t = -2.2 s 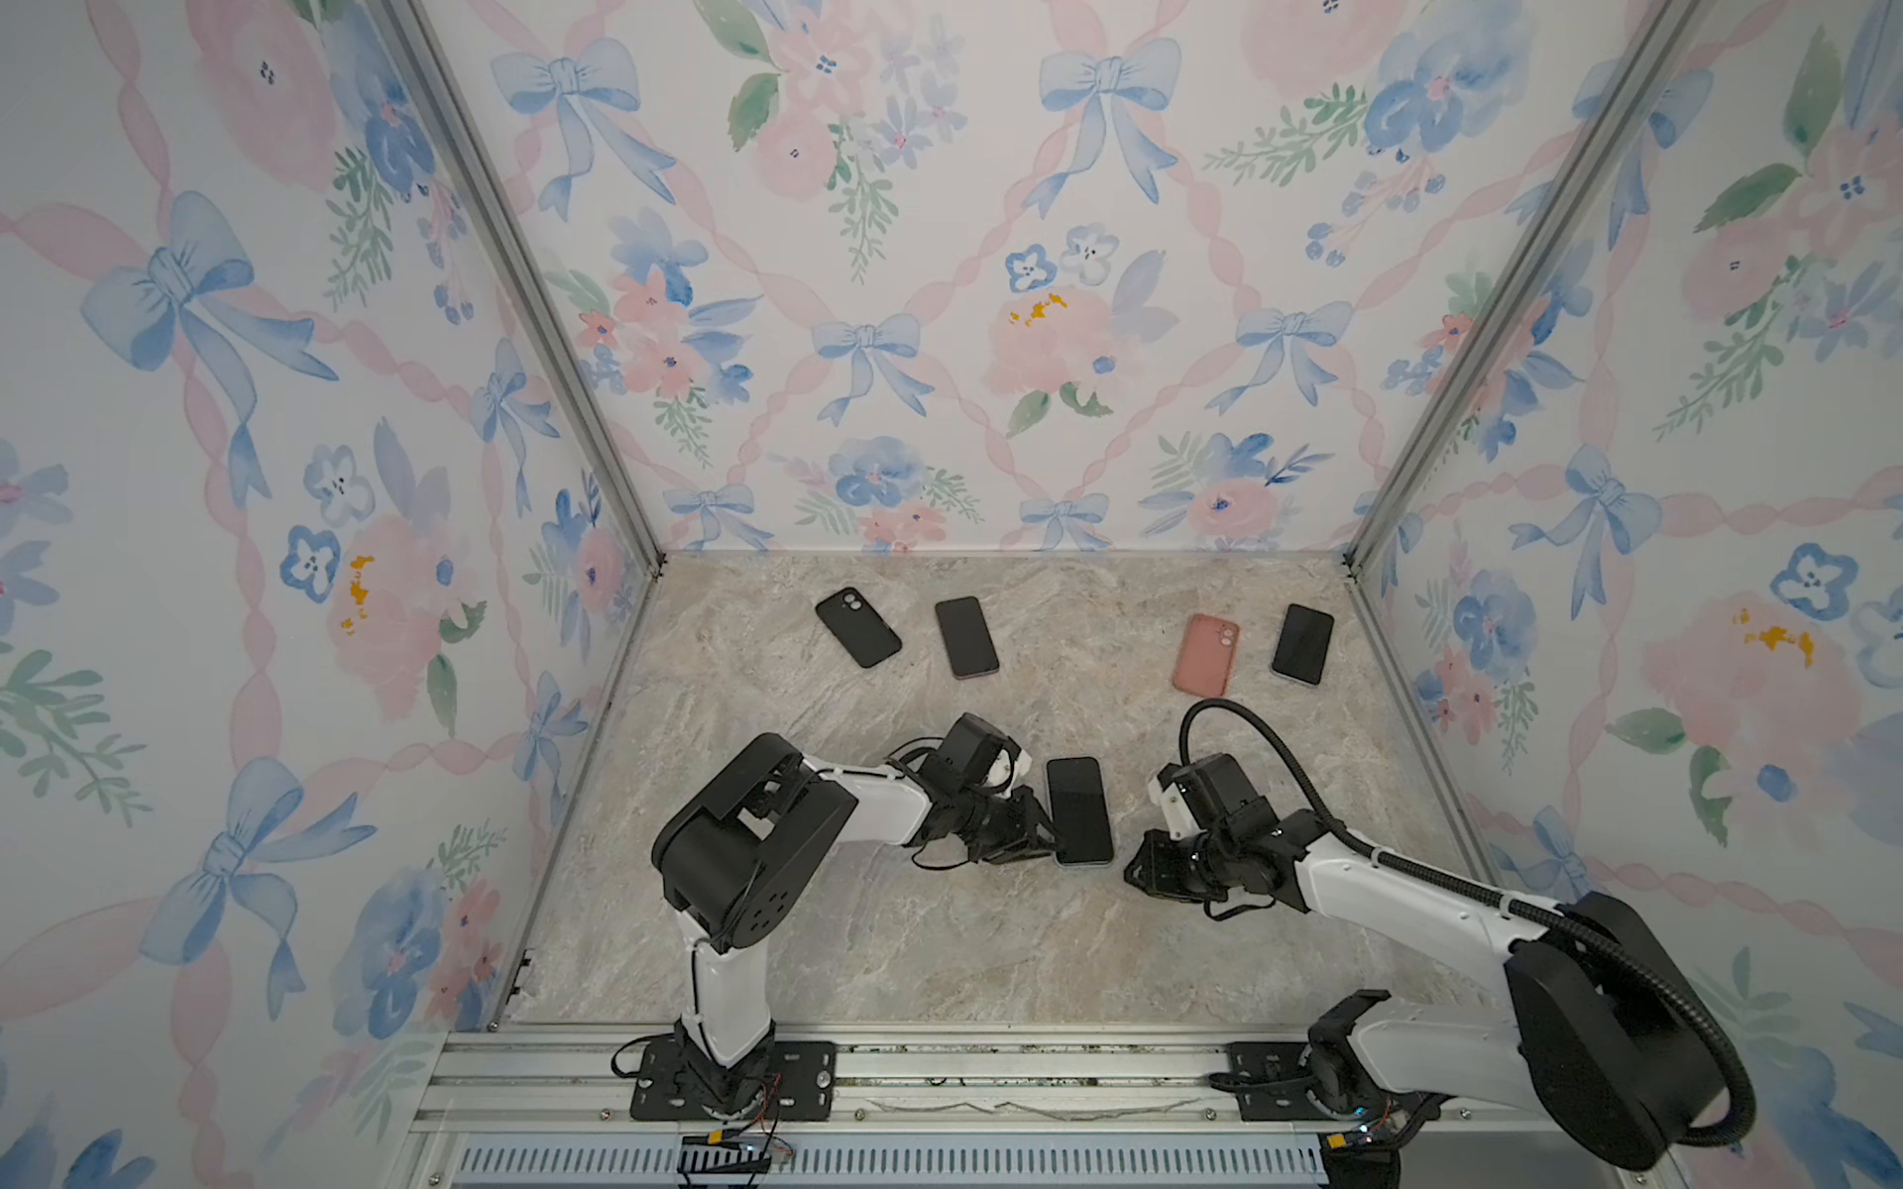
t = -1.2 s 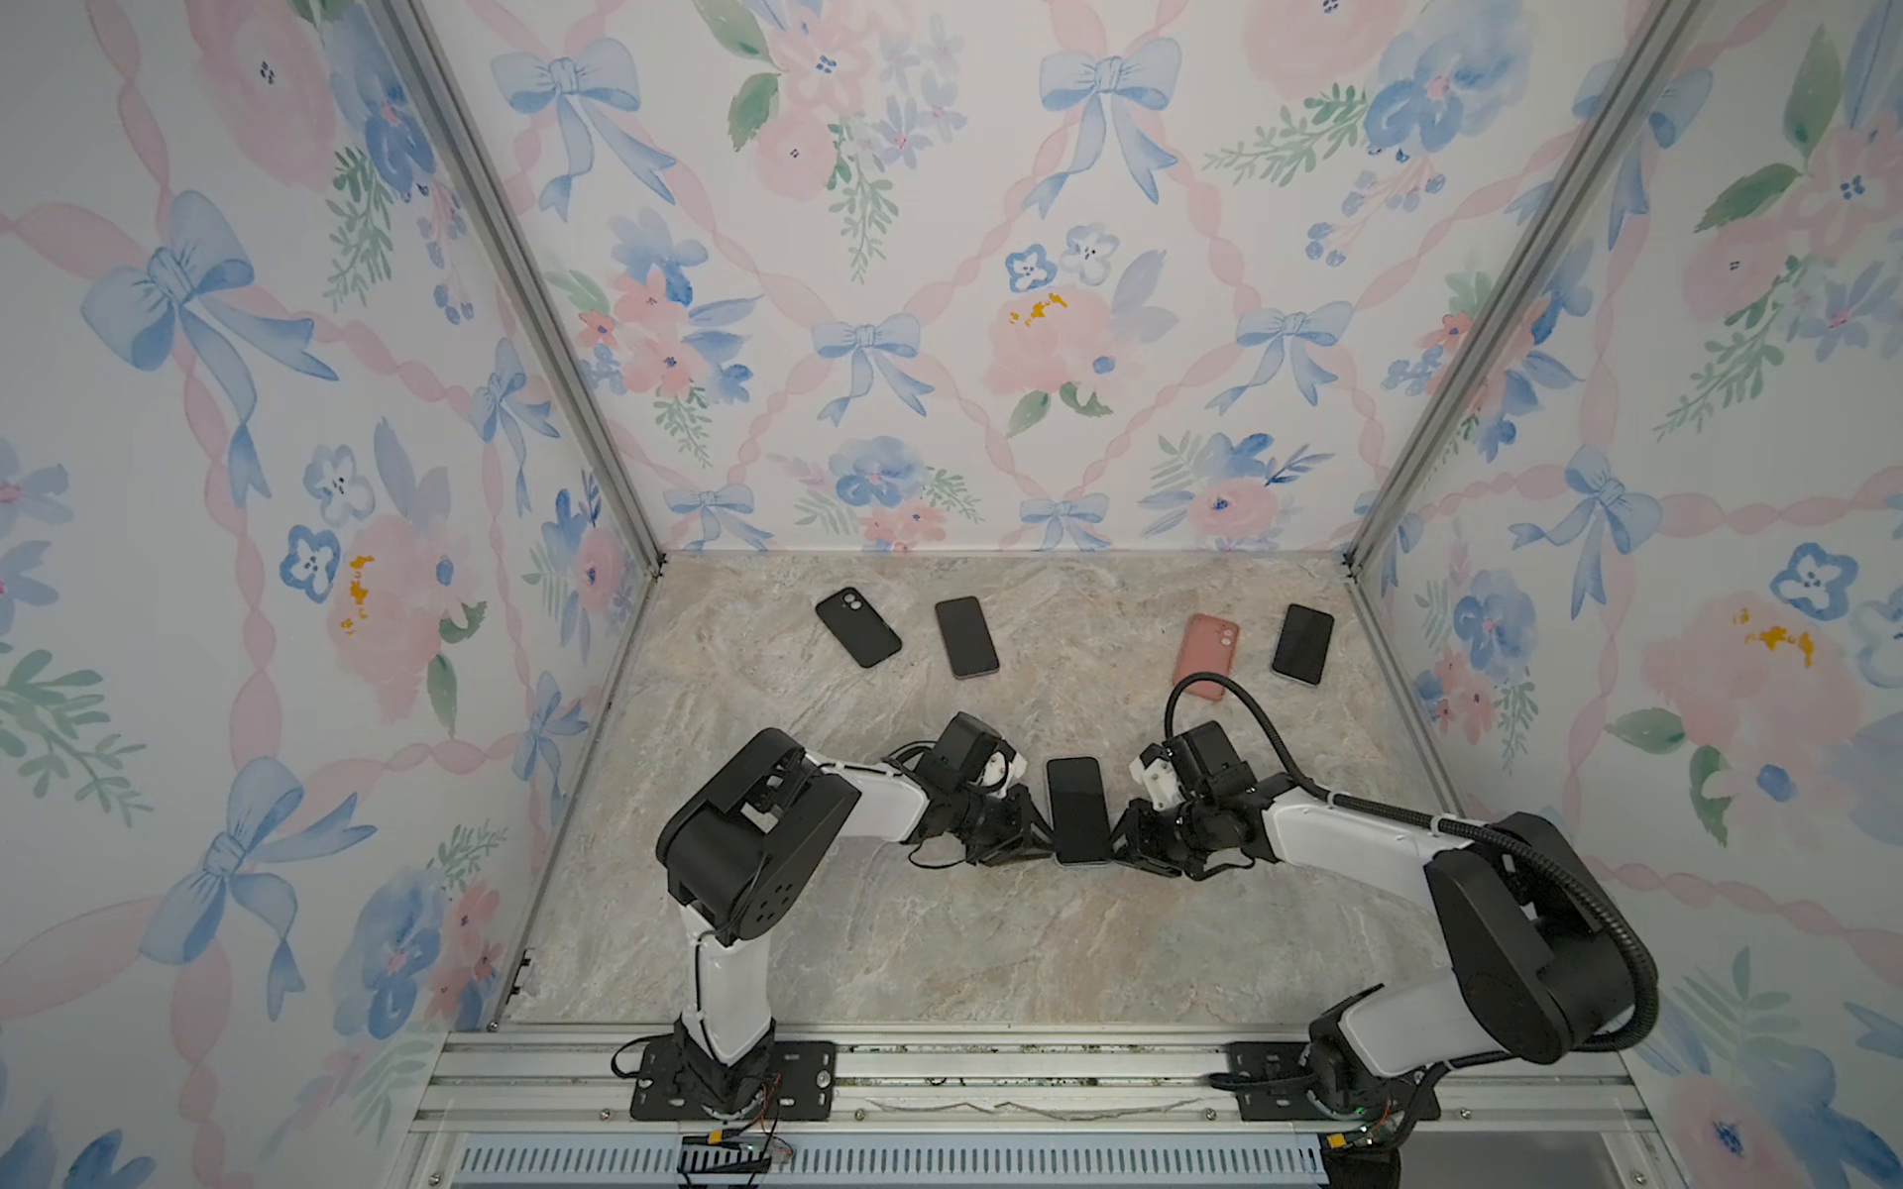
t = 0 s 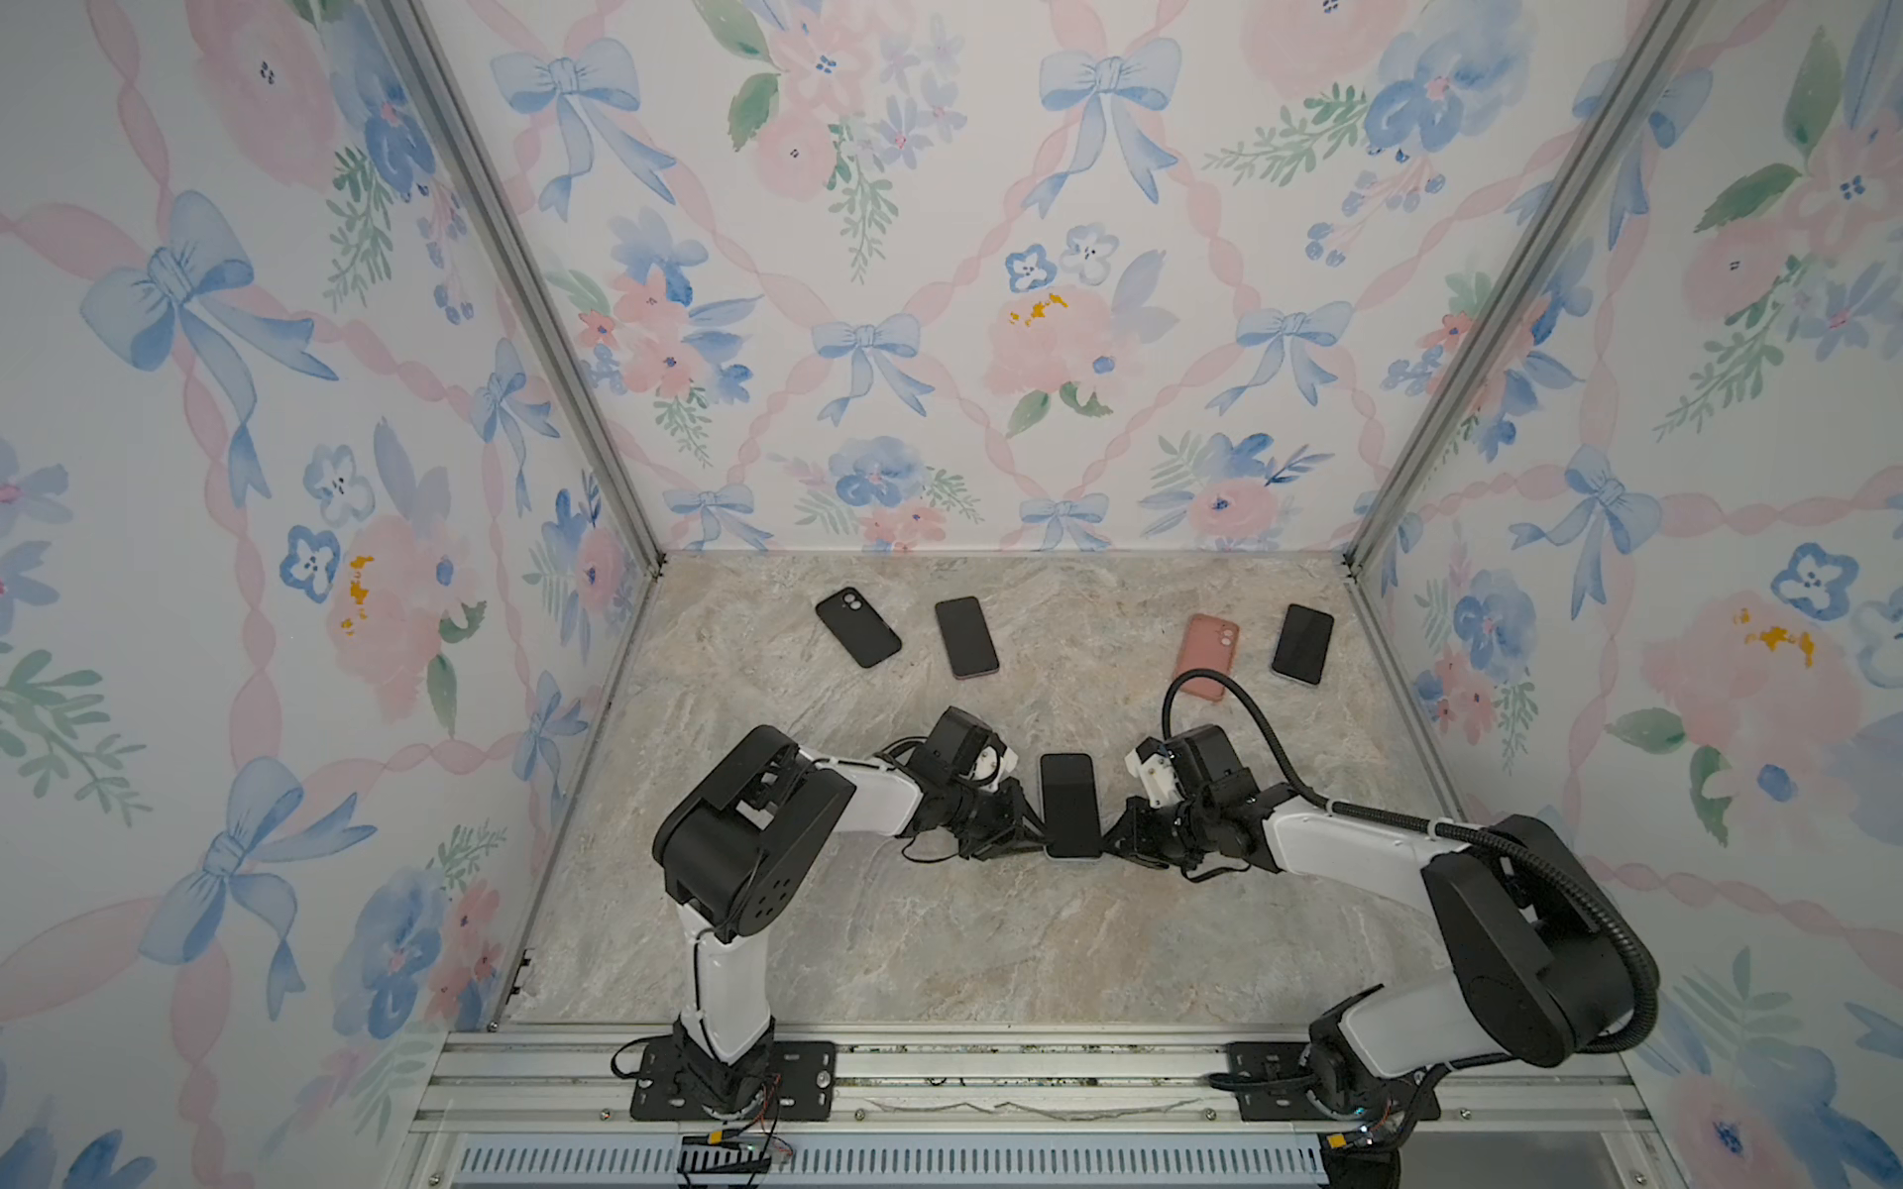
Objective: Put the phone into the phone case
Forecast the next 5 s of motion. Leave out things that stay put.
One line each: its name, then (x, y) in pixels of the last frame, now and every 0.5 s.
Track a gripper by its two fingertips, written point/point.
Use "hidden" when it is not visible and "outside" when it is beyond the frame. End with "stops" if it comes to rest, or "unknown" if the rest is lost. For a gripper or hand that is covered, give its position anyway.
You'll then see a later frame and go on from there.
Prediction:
robot's left gripper: (1045, 847)/(1054, 842) (1039, 845)/(1052, 839) (1022, 807)/(1048, 798) (1031, 841)/(1050, 834) (1037, 849)/(1054, 843) (1040, 848)/(1056, 843) (1026, 826)/(1049, 818) (1034, 778)/(1057, 769) (1048, 784)/(1067, 776) (1048, 784)/(1067, 777) (1002, 799)/(1033, 789)
robot's right gripper: (1100, 852)/(1102, 852) (1106, 852)/(1121, 856) (1088, 793)/(1112, 798) (1087, 826)/(1109, 830) (1092, 851)/(1110, 854) (1092, 851)/(1101, 853) (1097, 826)/(1116, 830) (1086, 763)/(1110, 769) (1084, 767)/(1099, 770) (1088, 764)/(1100, 766) (1062, 780)/(1107, 781)

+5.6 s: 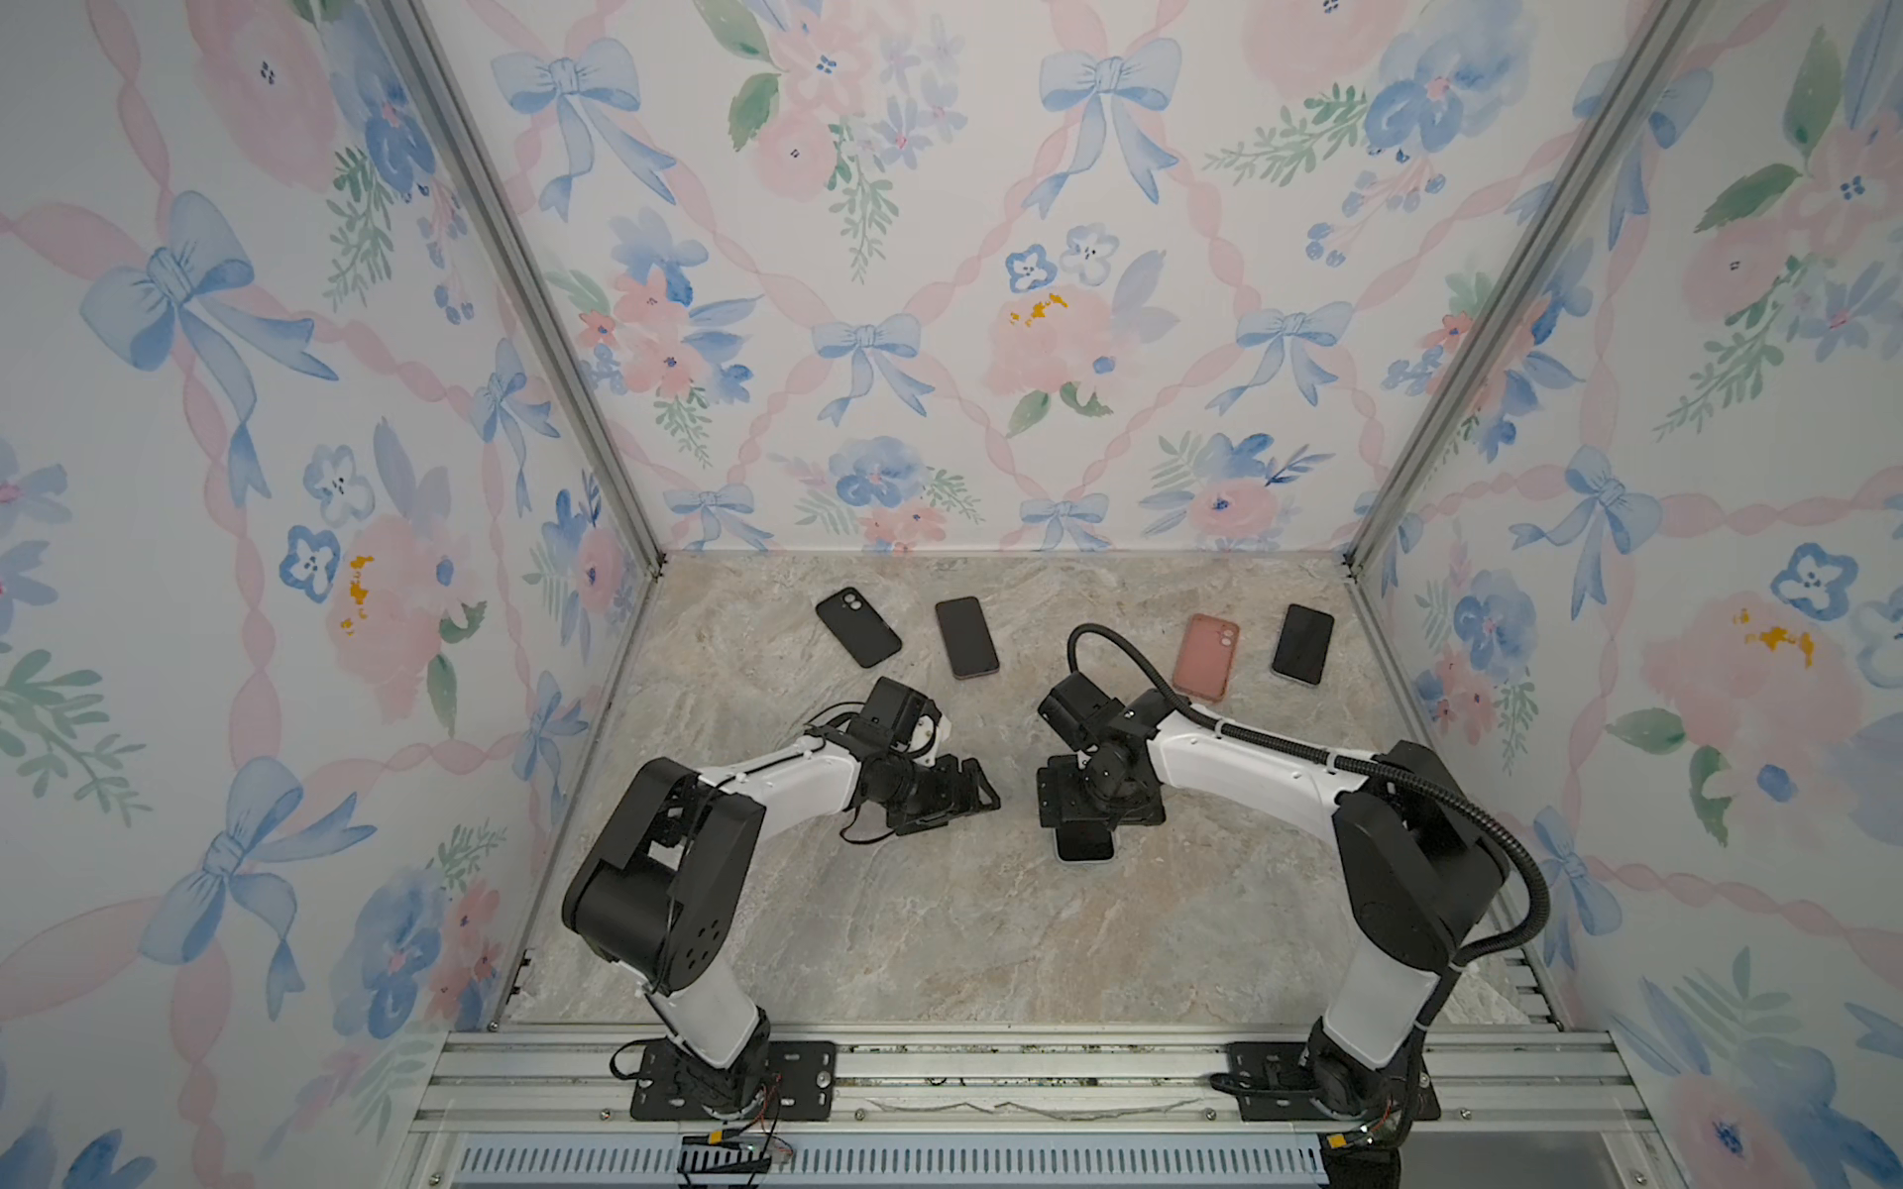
black phone in light-edged case: (1079, 809) (1079, 809) (1088, 773) (1101, 697) (1103, 651) stops
robot's left gripper: (949, 820)/(997, 804) (946, 820)/(995, 804) (952, 810)/(999, 795) (998, 714)/(1041, 698) (1007, 681)/(1047, 664) (1006, 684)/(1046, 665) (998, 690)/(1038, 670) (994, 694)/(1034, 675) (1028, 707)/(1071, 693) stops
robot's right gripper: (1050, 816)/(1122, 815) (1049, 829)/(1111, 828) (1059, 813)/(1112, 813) (1080, 696)/(1130, 698) (1080, 662)/(1126, 665) (1073, 668)/(1118, 669) (1069, 670)/(1116, 670) (1064, 657)/(1119, 656) (1177, 637)/(1223, 645) (1221, 674)/(1249, 684) (1226, 671)/(1234, 674)

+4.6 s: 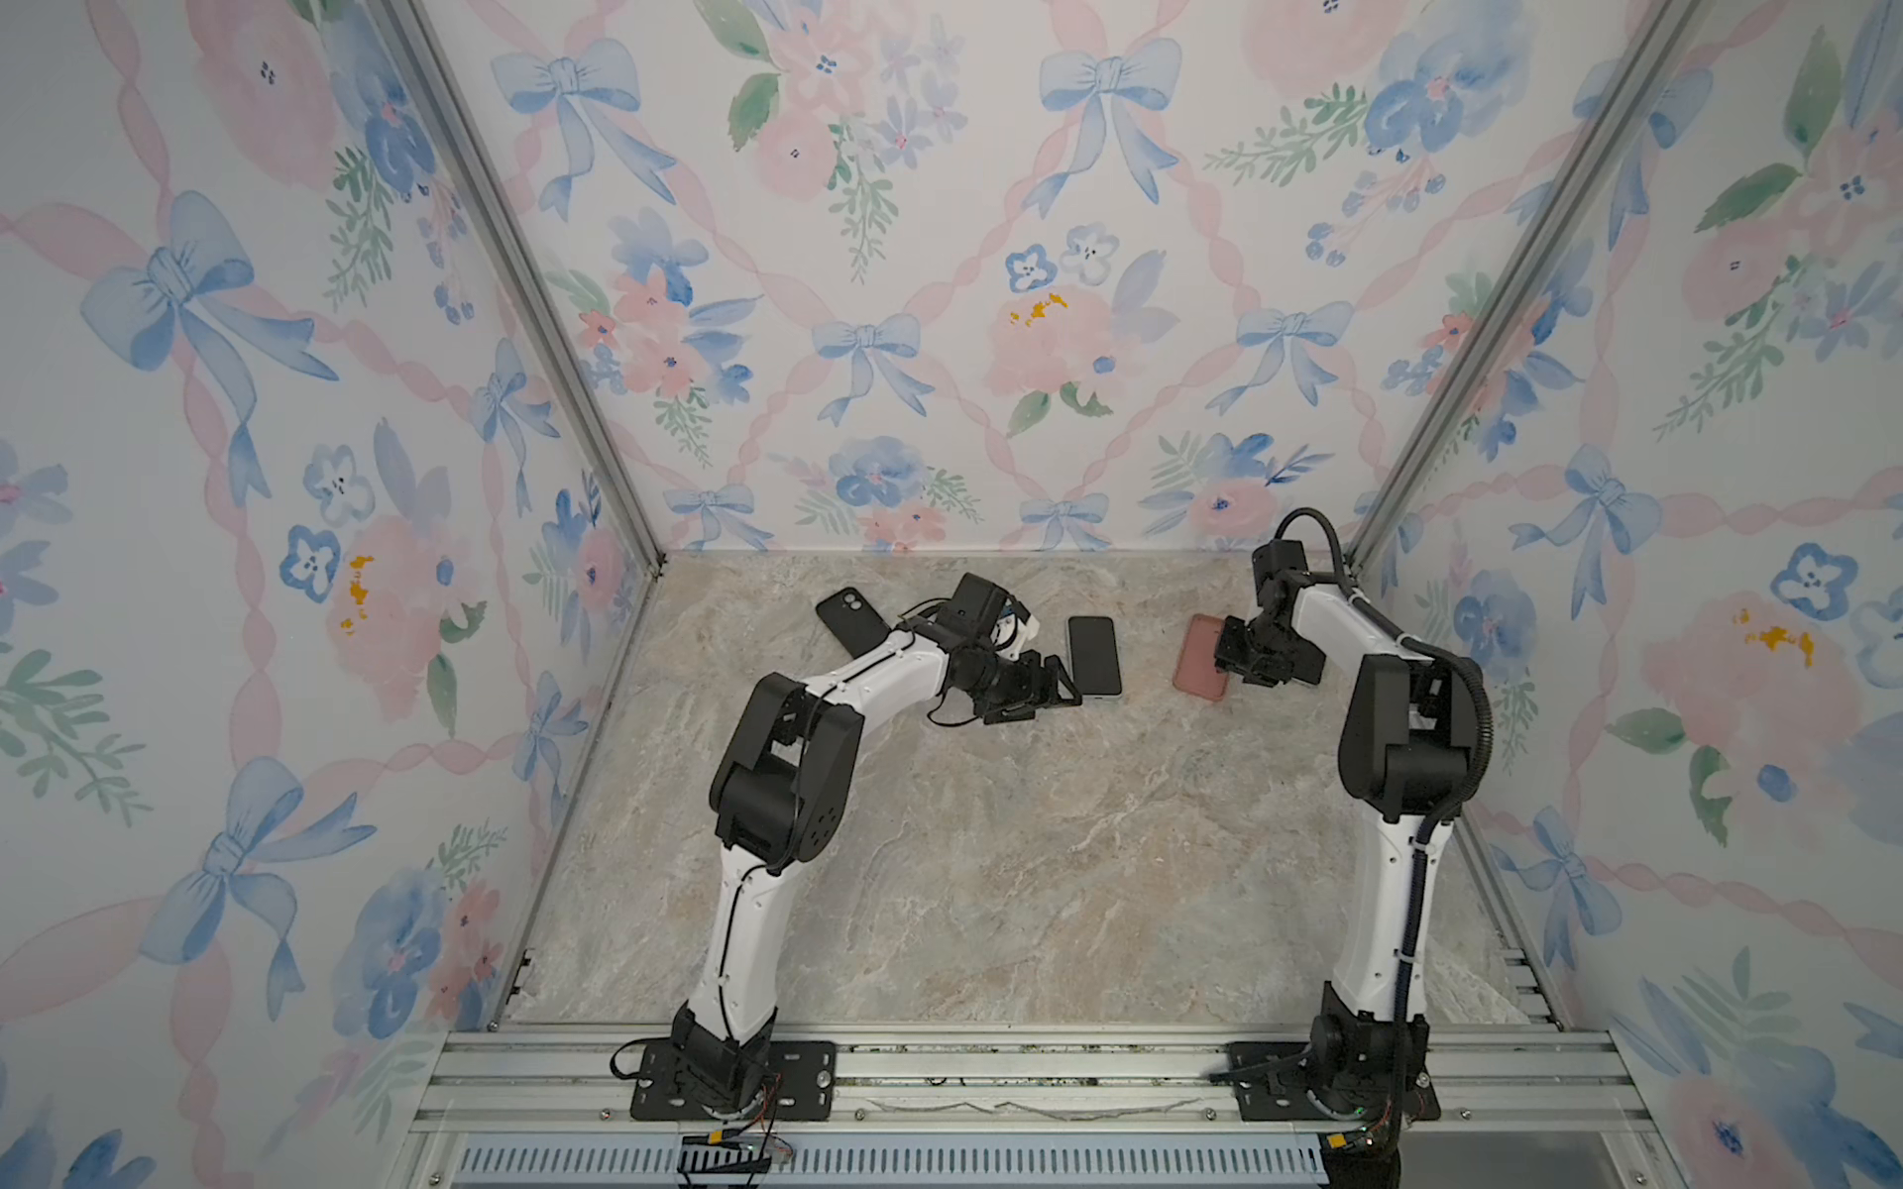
pink phone case: (1204, 657) (1204, 657) (1202, 663) (1189, 710) (1113, 817) (1075, 863) stops
robot's left gripper: (1038, 713)/(1080, 700) (1038, 713)/(1080, 700) (1041, 716)/(1084, 704) (1034, 749)/(1079, 739) (1005, 795)/(1052, 786) (1004, 787)/(1050, 779) (1009, 779)/(1055, 770) (1063, 703)/(1106, 693) (1085, 671)/(1125, 659) (1087, 658)/(1127, 644) (1083, 656)/(1123, 642)
robot's right gripper: (1220, 669)/(1245, 678) (1227, 672)/(1232, 674) (1230, 676)/(1230, 677) (1223, 715)/(1224, 716) (1144, 832)/(1145, 832) (1100, 883)/(1101, 884) (1098, 850)/(1140, 852) (1217, 681)/(1267, 695) (1265, 653)/(1321, 674) stops

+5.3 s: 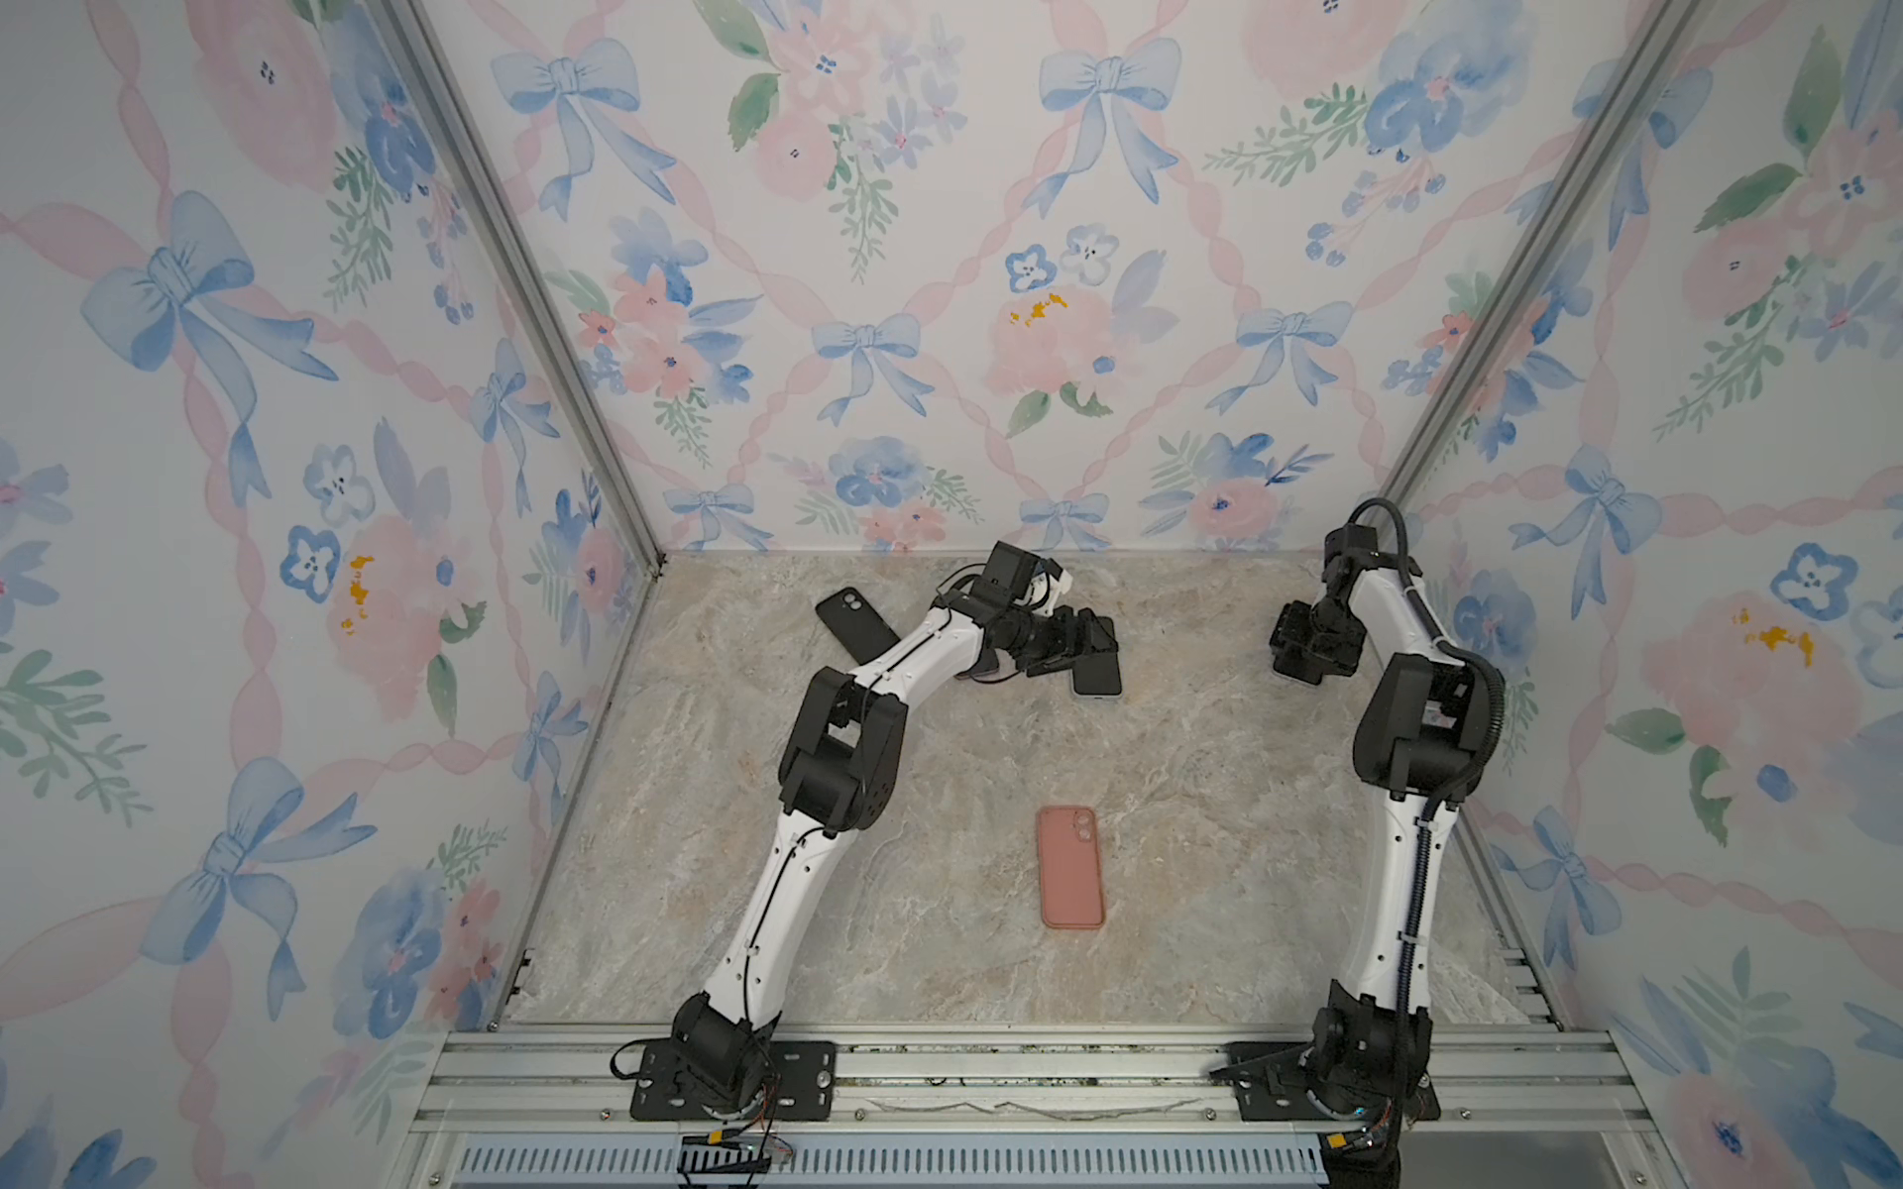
black phone: (1302, 642) (1288, 664) (1204, 726) (1144, 767) (1130, 774) stops
robot's left gripper: (1079, 661)/(1118, 647) (1068, 687)/(1107, 671) (1074, 702)/(1114, 690) (1071, 749)/(1109, 737) (1081, 741)/(1111, 727) (1092, 749)/(1113, 735) (1068, 751)/(1087, 735) (1085, 751)/(1095, 741) stops
robot's right gripper: (1276, 651)/(1321, 669) (1265, 670)/(1309, 687) (1192, 719)/(1240, 728) (1126, 794)/(1174, 792) (1111, 799)/(1156, 793) stops

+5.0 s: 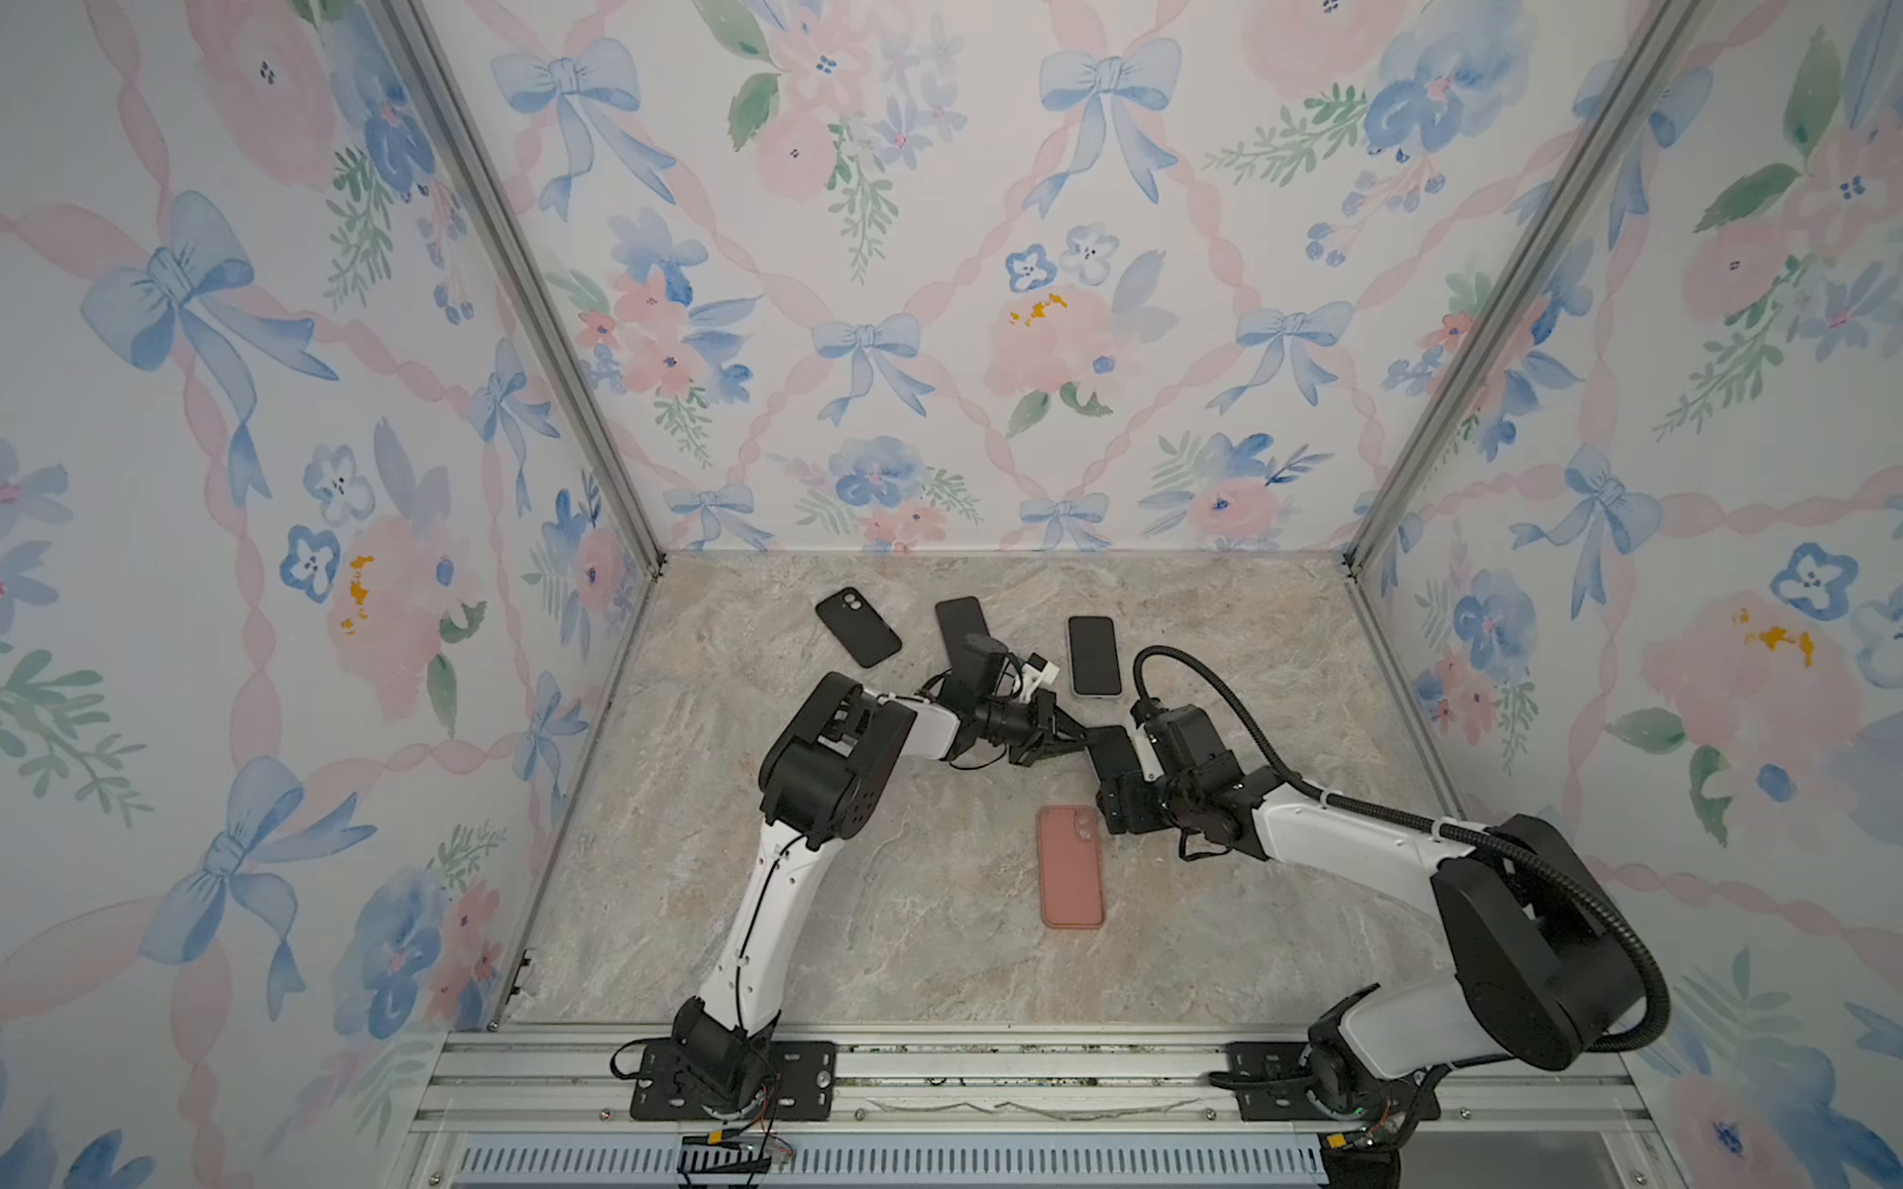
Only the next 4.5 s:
black phone: (1121, 776) (1121, 776) (1119, 769) (1123, 747) (1128, 729) (1130, 725) (1130, 724) (1130, 734) (1154, 778) (1162, 788)
robot's left gripper: (1093, 744)/(1095, 743) (1093, 745)/(1094, 744) (1086, 747)/(1088, 746) (1087, 715)/(1088, 713) (1084, 712)/(1085, 710) (1085, 706)/(1085, 705) (1084, 708)/(1084, 706) (1077, 721)/(1081, 705) (1041, 724)/(1069, 722) (1040, 790)/(1070, 811)
robot's right gripper: (1099, 801)/(1156, 790) (1117, 768)/(1183, 766) (1141, 781)/(1200, 803) (1166, 774)/(1188, 813) (1176, 752)/(1179, 774) (1170, 754)/(1172, 771) (1157, 754)/(1158, 762) (1161, 755)/(1161, 758) (1191, 798)/(1193, 801) (1200, 802)/(1202, 805)

